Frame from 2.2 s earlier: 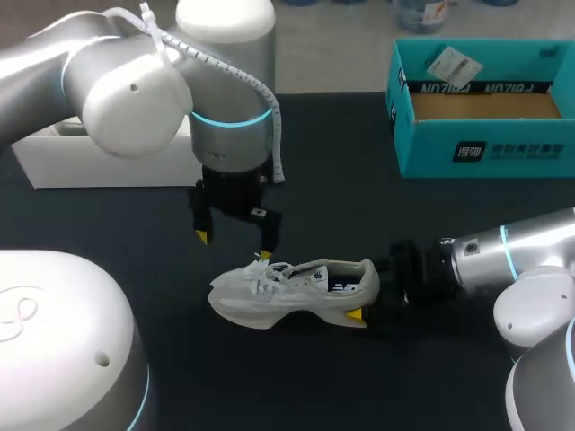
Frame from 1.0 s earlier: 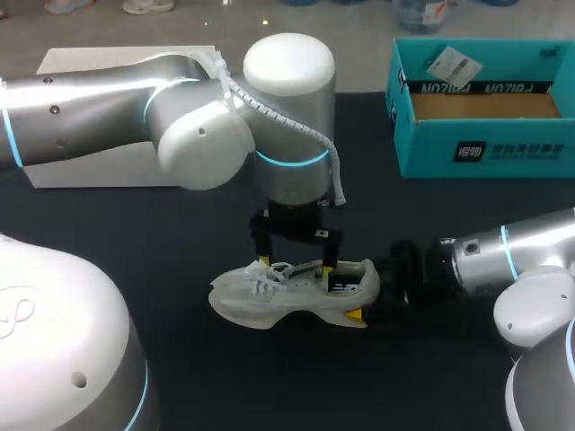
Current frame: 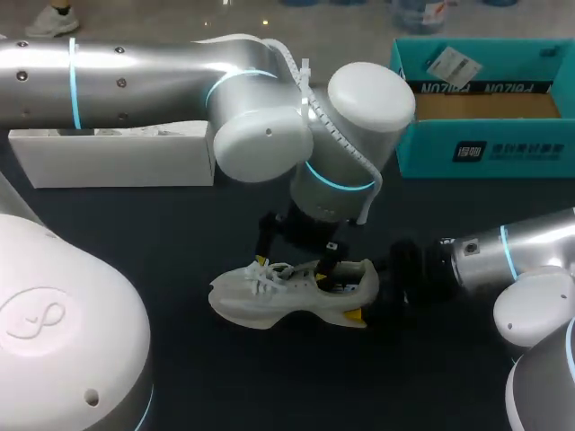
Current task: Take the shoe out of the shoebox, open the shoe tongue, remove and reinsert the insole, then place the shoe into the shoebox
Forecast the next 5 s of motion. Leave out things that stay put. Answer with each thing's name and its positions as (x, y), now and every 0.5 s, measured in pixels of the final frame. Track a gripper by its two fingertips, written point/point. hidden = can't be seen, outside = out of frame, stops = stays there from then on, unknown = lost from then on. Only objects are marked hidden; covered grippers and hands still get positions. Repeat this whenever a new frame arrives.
robot's left gripper: (265, 263)/(312, 277) (271, 277)/(285, 279) (252, 255)/(254, 255) (218, 272)/(221, 272) (218, 288)/(235, 286) (214, 259)/(261, 258) (222, 232)/(262, 247) (248, 221)/(269, 249) (274, 237)/(275, 243) (301, 251)/(301, 252) (314, 273)/(315, 273)

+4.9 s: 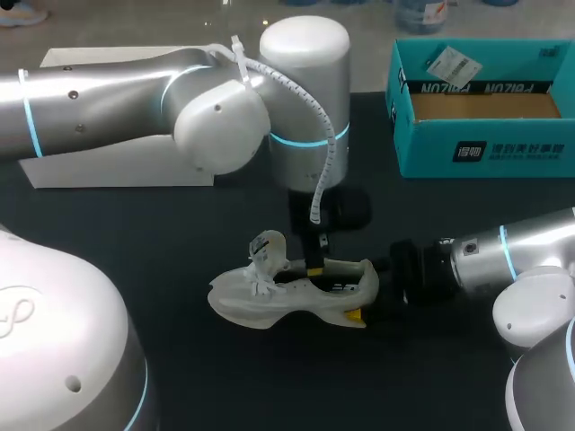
blue and black insole: (296, 293) (296, 293) (296, 293) (296, 293) (296, 293) (296, 293) (297, 293) (297, 291) (297, 285) (299, 279) (314, 276)
robot's left gripper: (314, 273)/(314, 274) (321, 277)/(321, 278) (324, 286)/(324, 287) (311, 307)/(311, 307) (317, 304)/(316, 314) (317, 297)/(315, 311) (317, 294)/(317, 311) (318, 300)/(318, 302) (308, 281)/(308, 282) (299, 276)/(299, 277) (328, 271)/(328, 272)

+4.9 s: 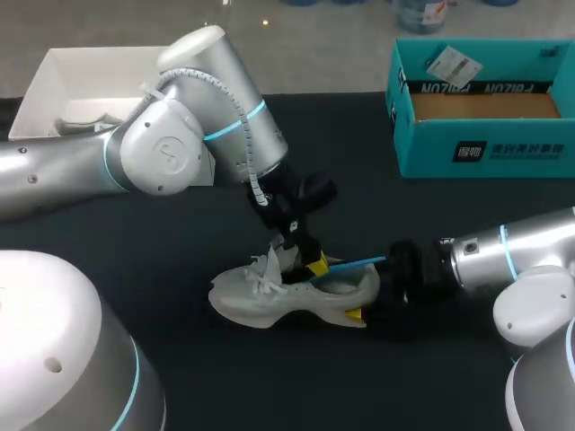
blue and black insole: (313, 277) (318, 275) (323, 274) (324, 272) (327, 274) (330, 275) (334, 267) (349, 242) (362, 218) (364, 216) (365, 213)
robot's left gripper: (323, 272)/(323, 273) (337, 264)/(337, 275) (330, 272)/(332, 287) (334, 275)/(334, 277) (330, 270)/(332, 280) (331, 268)/(334, 283) (338, 277)/(339, 279) (348, 244)/(348, 246) (362, 217)/(361, 220) stops

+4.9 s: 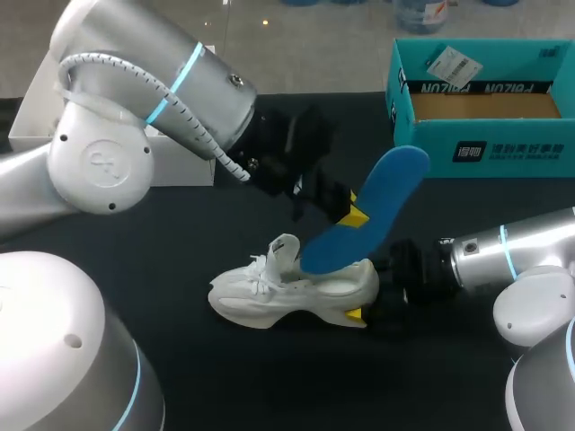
blue and black insole: (366, 215) (365, 208) (364, 201) (366, 190) (368, 172) (360, 155) stops
robot's left gripper: (363, 218)/(363, 221) (377, 207)/(378, 209) (368, 198)/(369, 199) (362, 189)/(362, 190) (366, 166)/(366, 167) (355, 150)/(354, 151) stops
robot's right gripper: (346, 315)/(348, 281) (346, 315)/(348, 281) (346, 315)/(348, 281) (346, 315)/(348, 281) (346, 315)/(348, 281) (346, 315)/(348, 281) (346, 315)/(348, 281) (348, 320)/(350, 281) (352, 318)/(353, 282) (353, 304)/(356, 268) (354, 294)/(360, 258)

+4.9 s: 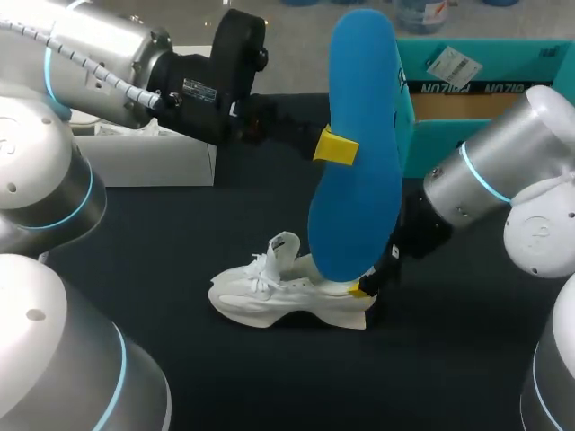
white sneaker: (293, 290) (293, 290) (293, 290) (293, 290) (293, 290) (293, 290) (293, 290) (293, 290) (292, 280) (288, 263) (292, 253)
robot's right gripper: (353, 294)/(358, 259) (358, 299)/(366, 261) (360, 287)/(364, 249) (354, 289)/(359, 250) (354, 291)/(360, 252) (352, 286)/(355, 246) (326, 276)/(328, 240) (315, 282)/(316, 259) (316, 273)/(316, 271) (307, 257)/(309, 256) (307, 250)/(309, 249)

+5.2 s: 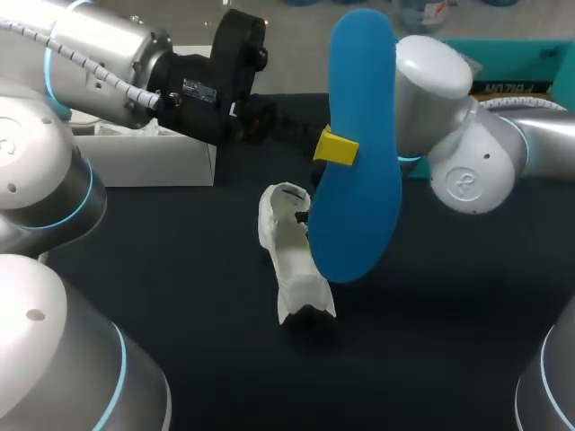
white sneaker: (296, 251) (304, 247) (309, 250) (310, 259) stops
blue and black insole: (358, 153) (358, 153) (358, 153) (358, 153) (358, 153) (358, 153) (358, 153) (357, 142) (356, 128) (357, 118) (354, 129)
robot's left gripper: (354, 152)/(353, 153) (354, 152)/(353, 153) (354, 152)/(353, 153) (354, 152)/(353, 153) (354, 152)/(353, 153) (354, 152)/(353, 153) (354, 152)/(353, 153) (354, 152)/(353, 153) (348, 148)/(348, 150) (356, 125)/(356, 128) (352, 135)/(351, 139)
robot's right gripper: (311, 254)/(313, 254) (318, 254)/(320, 255) (323, 257)/(324, 257) (306, 250)/(324, 255) (326, 236)/(358, 251) (335, 191)/(354, 219) (378, 144)/(377, 180) (391, 124)/(389, 162) (388, 119)/(387, 157) stops

